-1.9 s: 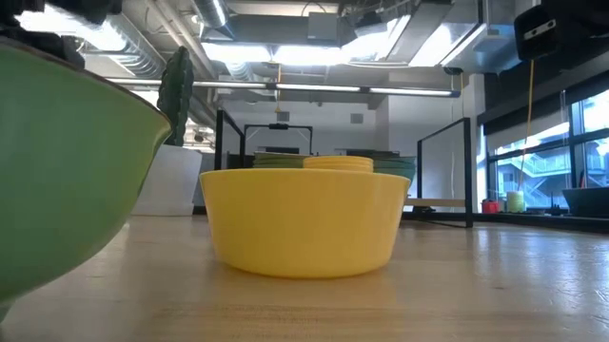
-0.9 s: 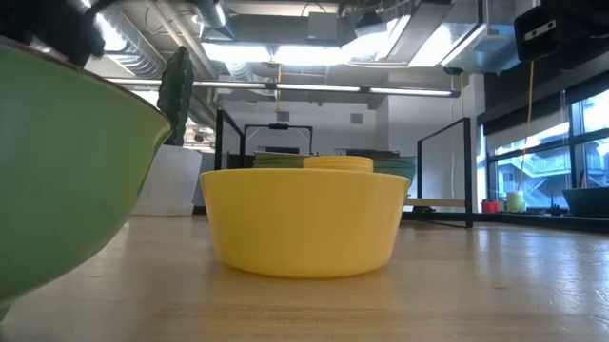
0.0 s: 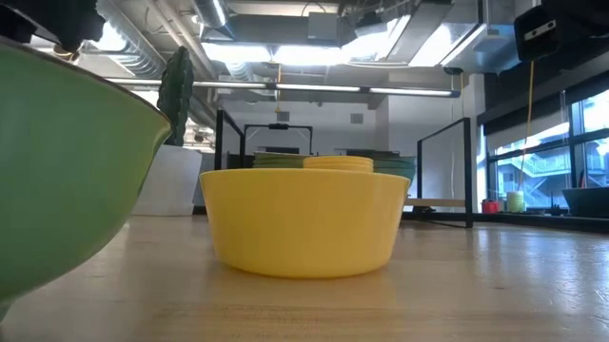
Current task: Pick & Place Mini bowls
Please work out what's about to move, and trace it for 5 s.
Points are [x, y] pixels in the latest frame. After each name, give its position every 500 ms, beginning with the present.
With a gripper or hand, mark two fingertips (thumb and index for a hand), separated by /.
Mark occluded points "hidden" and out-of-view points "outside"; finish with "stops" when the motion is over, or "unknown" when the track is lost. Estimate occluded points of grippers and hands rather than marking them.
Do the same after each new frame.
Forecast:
green bowl with patterned interior: hidden hidden [301, 23] [298, 61] [294, 109] [290, 136] [287, 148] [284, 151] [283, 158] stops
robot's left gripper: outside outside [289, 7]/[289, 7] [296, 102]/[296, 102] [281, 120]/[281, 120] [280, 133]/[280, 133] [277, 141]/[277, 141] [275, 146]/[275, 146] [274, 150]/[275, 151] [276, 146]/[278, 147] [284, 129]/[284, 132]
robot's right gripper: outside outside outside outside outside/[537, 2] outside/[538, 2] [544, 5]/[539, 7] [544, 6]/[539, 9] [545, 8]/[540, 11] stops

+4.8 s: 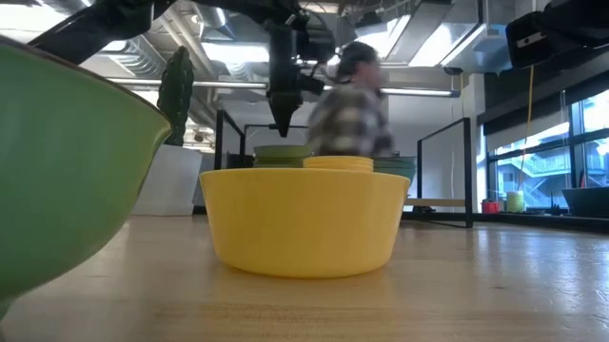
robot's left gripper: [282, 134]/[282, 137] [288, 133]/[288, 133] [290, 147]/[290, 147] [290, 150]/[290, 150] [295, 123]/[295, 123] [290, 131]/[290, 131] [285, 143]/[285, 143] [285, 151]/[285, 151] [285, 147]/[285, 147] [290, 121]/[290, 121] outside

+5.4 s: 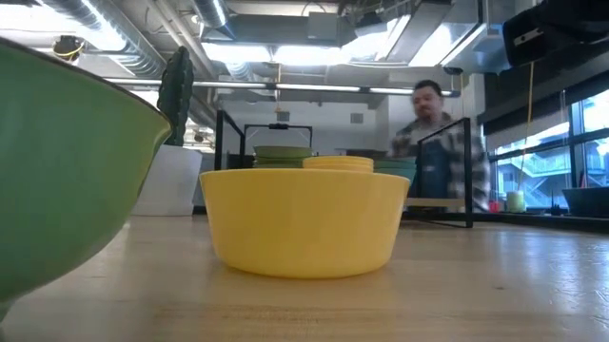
yellow bowl: [304, 221] [304, 221] [304, 221] [304, 221] [304, 221] [304, 221] [304, 220] [311, 186] [321, 131] [331, 75] [334, 130]
robot's left gripper: outside outside [162, 30]/[162, 30] [172, 36]/[172, 36] [178, 52]/[178, 51] [177, 47]/[177, 47] [177, 47]/[177, 47] [177, 47]/[177, 47] [178, 52]/[178, 52] stops
robot's right gripper: [540, 3]/[534, 6] outside/[520, 0] [505, 0]/[502, 2] outside [356, 32]/[328, 48] [307, 87]/[252, 117] [273, 201]/[234, 212] [255, 212]/[254, 213] [273, 57]/[273, 58] [318, 89]/[318, 89] [324, 140]/[324, 140]

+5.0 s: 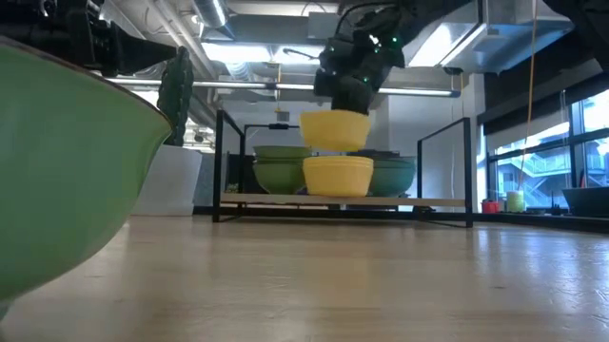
yellow bowl: [334, 130] [336, 150] [338, 161] [339, 167] stops
robot's left gripper: [178, 52]/[178, 52] [178, 52]/[178, 52] [178, 52]/[178, 52] [178, 52]/[178, 52] [178, 59]/[178, 59] [178, 58]/[178, 58] [177, 52]/[176, 51] [174, 48]/[174, 48] [190, 27]/[190, 27] outside [144, 21]/[138, 15]
robot's right gripper: [324, 140]/[324, 140] [325, 153]/[325, 153] [329, 156]/[329, 157] [330, 146]/[331, 147] outside outside outside outside outside outside outside

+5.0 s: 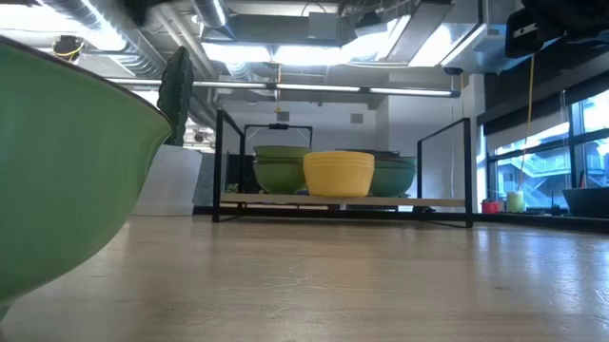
green bowl with patterned interior: [65, 163] [65, 163] [65, 163] [65, 163] [35, 124] [17, 100] hidden hidden [196, 28] [265, 20] [292, 74]
robot's left gripper: [144, 21]/[138, 15] [80, 99]/outside [97, 152]/[11, 121] [97, 184]/[4, 167] [49, 214]/outside [29, 125]/[24, 123] outside [113, 50]/[113, 49] [186, 51]/[187, 51] outside [278, 91]/[278, 90]

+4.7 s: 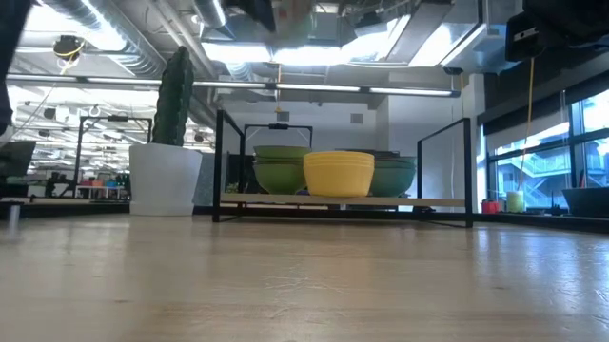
green bowl with patterned interior: [292, 17] [291, 112] [289, 136] [285, 143] [281, 149] [287, 154] stops
hand on the left: outside outside outside outside outside outside [111, 105]/[119, 112] [154, 145]/[158, 153] [208, 196]/[207, 204] outside outside
hand on the right: outside outside outside outside [57, 102]/[46, 103] [50, 89]/[39, 93] [109, 106]/[97, 112] outside outside outside outside
robot's left gripper: [272, 32]/[272, 32] [278, 115]/[278, 115] [274, 136]/[274, 136] [268, 142]/[268, 142] [265, 152]/[266, 152] [273, 150]/[277, 150] [283, 139]/[287, 140] [335, 101]/[336, 102] [348, 125]/[348, 125] [316, 107]/[316, 107] [310, 124]/[310, 124]

